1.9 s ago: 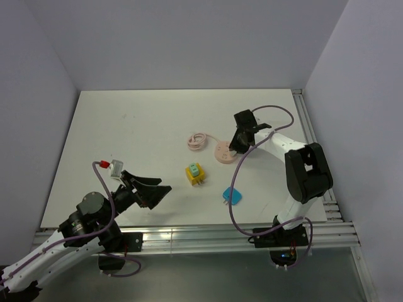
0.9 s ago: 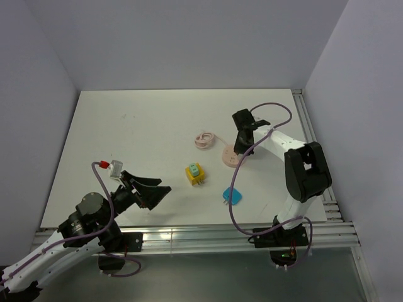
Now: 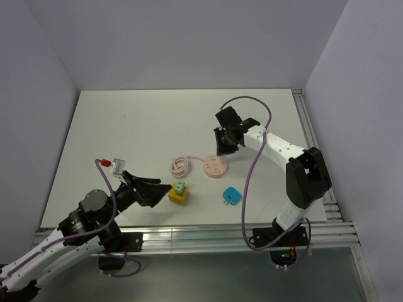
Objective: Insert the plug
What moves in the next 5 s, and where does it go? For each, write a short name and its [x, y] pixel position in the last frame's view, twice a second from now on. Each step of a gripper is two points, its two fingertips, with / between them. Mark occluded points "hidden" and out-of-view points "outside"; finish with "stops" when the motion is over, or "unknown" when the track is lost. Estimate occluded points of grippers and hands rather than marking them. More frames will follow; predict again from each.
white plug adapter: [222, 155] [209, 163] [200, 171] [195, 179] [192, 178] [194, 179] [194, 179] [193, 181] [192, 184] [200, 181] [211, 165]
robot's left gripper: [160, 180]/[171, 185] [165, 178]/[173, 185] [183, 182]/[184, 191] [188, 184]/[186, 193] [190, 186]/[189, 188] [190, 185]/[190, 187] [189, 185]/[190, 186] [185, 186]/[185, 186] [184, 189]/[184, 189] [180, 188]/[181, 191] [149, 174]/[156, 179]
robot's right gripper: [218, 155]/[222, 154] [204, 158]/[206, 157] [197, 188]/[196, 186] [190, 188]/[190, 186] [186, 188]/[186, 186] [188, 186]/[189, 184] [188, 185]/[190, 183] [187, 186]/[188, 184] [187, 189]/[188, 188] [191, 189]/[192, 187] [205, 165]/[208, 165]

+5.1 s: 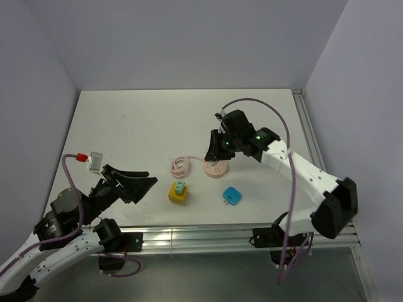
round pink power socket: [215, 166] [215, 166] [215, 166] [215, 166] [215, 166] [215, 166] [215, 166] [214, 166] [210, 164] [209, 162] [208, 162]
white plug adapter: [214, 160] [222, 158] [224, 158] [224, 159] [224, 160] [224, 160] [224, 161] [224, 161] [220, 160] [219, 158] [217, 157]
robot's left gripper: [148, 172]/[156, 177] [153, 168]/[164, 173] [154, 166]/[166, 171] stops
robot's right gripper: [207, 159]/[210, 159] [222, 159]/[226, 158] [223, 160]/[226, 159] [222, 160]/[225, 159] [223, 160]/[226, 160] [222, 161]/[226, 160] [222, 161]/[225, 160] [221, 162]/[224, 161] [217, 161]/[221, 160] [216, 158]/[220, 158] [214, 148]/[235, 147]

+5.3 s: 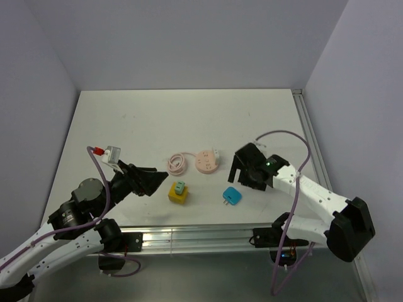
blue plug adapter: [232, 196] [232, 196] [231, 195] [212, 180] [193, 167] [188, 168] [186, 171] [189, 183] [193, 192] [192, 195] [189, 195]
robot's left gripper: [156, 169]/[167, 172] [157, 171]/[167, 173] [156, 173]/[166, 175] [159, 174]/[170, 176] [180, 171]/[189, 175] [183, 167]/[188, 169] [182, 170]/[183, 170] [187, 187]/[188, 188] [189, 194]/[190, 196] [191, 196]/[191, 198] [183, 192]/[184, 197]
robot's right gripper: [231, 180]/[252, 186] [232, 183]/[249, 196] [225, 187]/[241, 199] [216, 180]/[229, 188] [184, 156]/[196, 162] [182, 160]/[194, 165] [195, 169]/[211, 167] [201, 205]/[203, 189] [196, 207]/[194, 193] [188, 205]/[188, 199] [182, 202]/[182, 199]

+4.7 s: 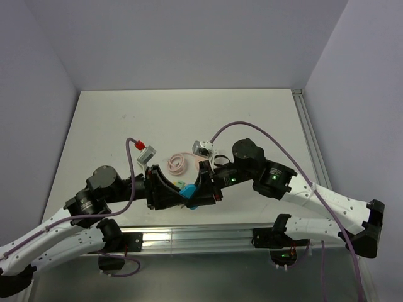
blue plug adapter: [190, 196] [187, 194] [188, 196] [187, 195] [185, 190] stops
robot's left gripper: [188, 195]/[188, 199] [183, 193]/[184, 194] [184, 194]/[184, 195] [183, 192]/[183, 193] [181, 189]/[181, 190] [182, 188]/[182, 192] [177, 188]/[178, 192] stops
robot's right gripper: [186, 204]/[185, 201] [183, 203]/[183, 200] [182, 206]/[182, 201] [181, 205]/[180, 200] [178, 201]/[178, 197] [180, 201]/[180, 198] [179, 203]/[178, 200] [179, 204]/[179, 197] [179, 202]/[179, 196] [179, 199]/[180, 195] [180, 198]/[180, 194]

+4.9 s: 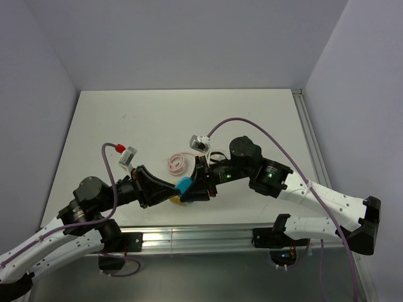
blue plug adapter: [186, 190] [186, 191] [186, 192] [184, 159] [193, 155] [199, 156] stops
robot's left gripper: [180, 188]/[180, 189] [180, 190]/[180, 190] [180, 190]/[180, 191] [149, 172]/[159, 176] [147, 169]/[160, 175] [149, 170]/[162, 176] stops
robot's right gripper: [180, 198]/[180, 194] [180, 197]/[180, 194] [180, 198]/[180, 196] [177, 160]/[180, 159] [193, 156]/[196, 156] [196, 157]/[200, 156] [197, 157]/[200, 157] [198, 158]/[201, 158] [198, 158]/[201, 157] [198, 160]/[201, 159] [192, 159]/[208, 156]

